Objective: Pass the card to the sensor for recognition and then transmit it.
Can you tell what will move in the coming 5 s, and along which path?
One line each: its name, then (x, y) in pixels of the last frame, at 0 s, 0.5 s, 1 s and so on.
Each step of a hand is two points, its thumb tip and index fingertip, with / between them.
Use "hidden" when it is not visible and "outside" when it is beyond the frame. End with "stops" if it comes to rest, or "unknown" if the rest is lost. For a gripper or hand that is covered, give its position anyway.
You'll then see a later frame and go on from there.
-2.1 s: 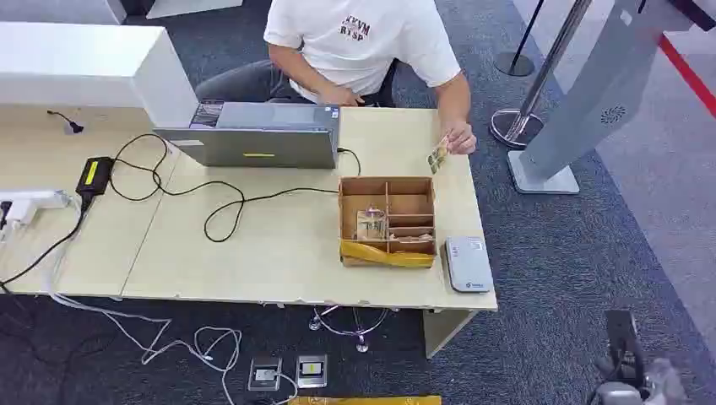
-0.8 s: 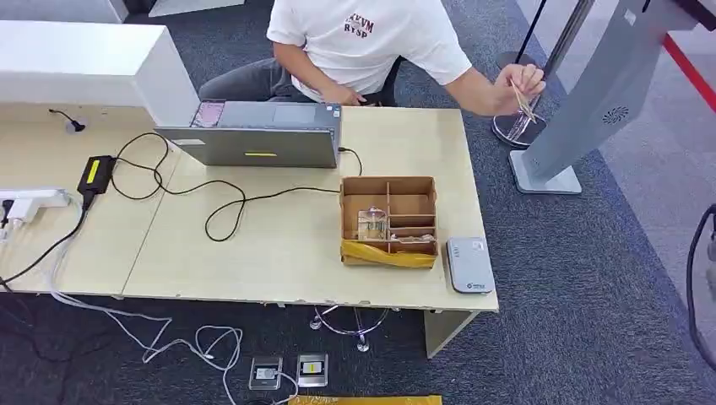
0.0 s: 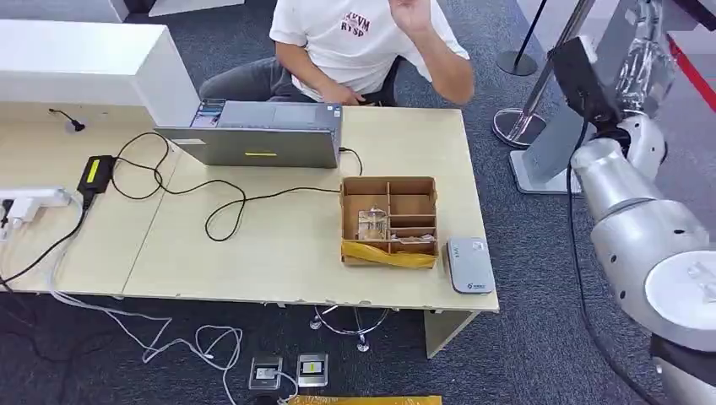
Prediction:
yellow patterned card: hidden hidden (416, 62) (407, 137) (406, 159) (411, 158) (415, 157) (443, 164) (467, 170) (472, 180) (470, 198)
right robot hand: (600, 69)/(640, 0) (635, 83)/(682, 11) (495, 126)/(537, 24) (421, 160)/(450, 70) (409, 171)/(426, 94) (412, 166)/(418, 118) (416, 161)/(409, 142) (446, 165)/(437, 154) (473, 170)/(463, 161) (478, 182)/(467, 173) (476, 201)/(466, 192)
human hand on the left: (364, 98)/(358, 107) (345, 98)/(337, 107) (363, 97)/(356, 106) (361, 97)/(355, 106) (359, 96)/(354, 106) (355, 94)/(351, 104) (351, 91)/(348, 103) (328, 83)/(331, 96) (311, 82)/(318, 94) (280, 88)/(279, 100) (229, 93)/(217, 107)
human hand on the right: (394, 0)/(404, 0) (364, 0)/(375, 0) (404, 51)/(416, 55) (389, 120)/(399, 127) (380, 138)/(388, 144) (364, 117)/(370, 125) (348, 96)/(351, 106) (318, 76)/(313, 86) (302, 76)/(294, 85) (304, 76)/(296, 85) (306, 70)/(301, 77)

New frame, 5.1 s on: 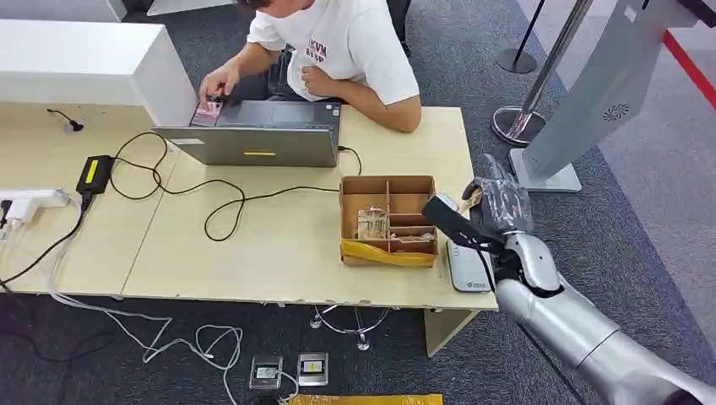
yellow patterned card: (470, 201) (475, 234) (478, 238) (477, 244) (474, 249) (474, 222) (477, 173) (446, 130) (430, 134) (414, 138) (407, 142)
right robot hand: (475, 205)/(465, 196) (479, 236)/(469, 229) (482, 240)/(472, 234) (480, 246)/(470, 240) (478, 250)/(468, 245) (479, 223)/(469, 216) (482, 175)/(472, 164) (453, 131)/(442, 121) (435, 136)/(425, 126) (417, 142)/(408, 132) (410, 160)/(400, 130)
human hand on the left: (219, 94)/(205, 109) (263, 30)/(248, 25) (266, 37)/(249, 32) (265, 39)/(248, 34) (264, 37)/(248, 32) (266, 37)/(255, 31) (272, 38)/(265, 32) (288, 41)/(283, 40) (292, 42)/(289, 44) (297, 42)/(294, 47) (300, 45)/(298, 51)
human hand on the right: (307, 68)/(302, 75) (307, 70)/(303, 78) (307, 72)/(303, 80) (308, 73)/(304, 81) (309, 73)/(305, 81) (311, 73)/(306, 81) (312, 73)/(308, 82) (314, 57)/(310, 66) (357, 85)/(352, 97) (399, 113)/(394, 127) (415, 124)/(415, 139)

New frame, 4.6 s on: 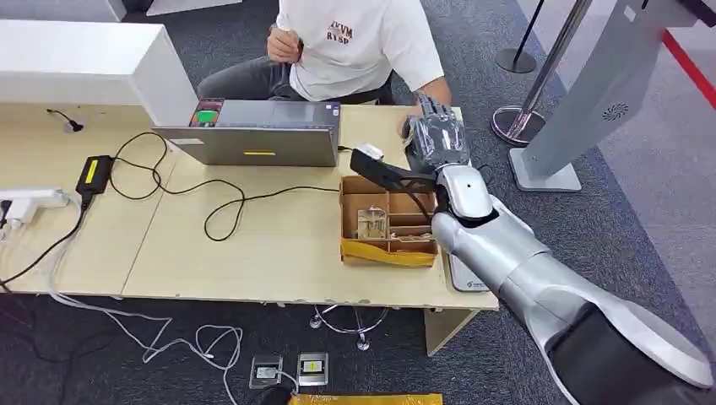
pale brownish card: (411, 236) (411, 236) (411, 236) (411, 236) (411, 236) (411, 236) (411, 234) (411, 232) (411, 230) (411, 230) (418, 210)
right robot hand: (414, 143)/(405, 133) (409, 164)/(398, 129) (405, 186)/(392, 124) (407, 218)/(407, 154) (409, 250)/(423, 184) (416, 257)/(429, 194) (418, 249)/(426, 204) (420, 239)/(422, 215) (421, 232)/(420, 221) (421, 232)/(420, 220) (429, 208)/(427, 196)
human hand on the left: (298, 43)/(295, 48) (300, 45)/(299, 51) (303, 48)/(302, 55) (305, 50)/(304, 57) (306, 51)/(305, 59) (307, 53)/(306, 61) (307, 54)/(307, 62) (307, 55)/(307, 62) (307, 56)/(308, 65) (309, 59)/(310, 69) (308, 60)/(311, 71)
human hand on the right: (407, 119)/(403, 133) (417, 126)/(418, 140) (427, 133)/(433, 148) (436, 143)/(441, 155) (444, 152)/(448, 162) stops

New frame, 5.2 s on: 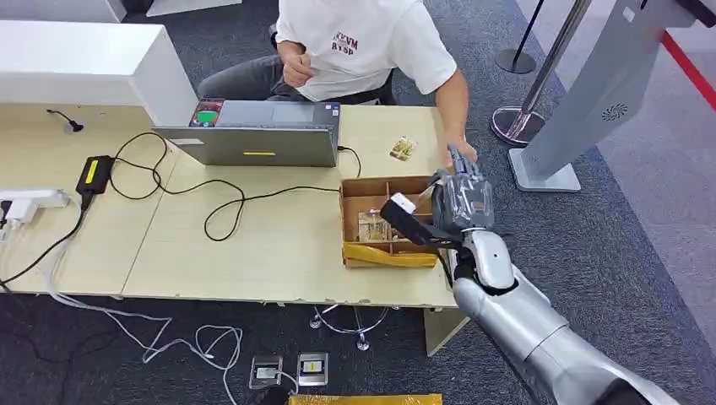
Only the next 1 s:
pale brownish card: (423, 197) (444, 133) (432, 120)
right robot hand: (434, 192)/(432, 181) (456, 129)/(451, 116) (444, 115)/(439, 104)
human hand on the right: (446, 154)/(452, 164) (432, 106)/(440, 141) (425, 109)/(425, 135)

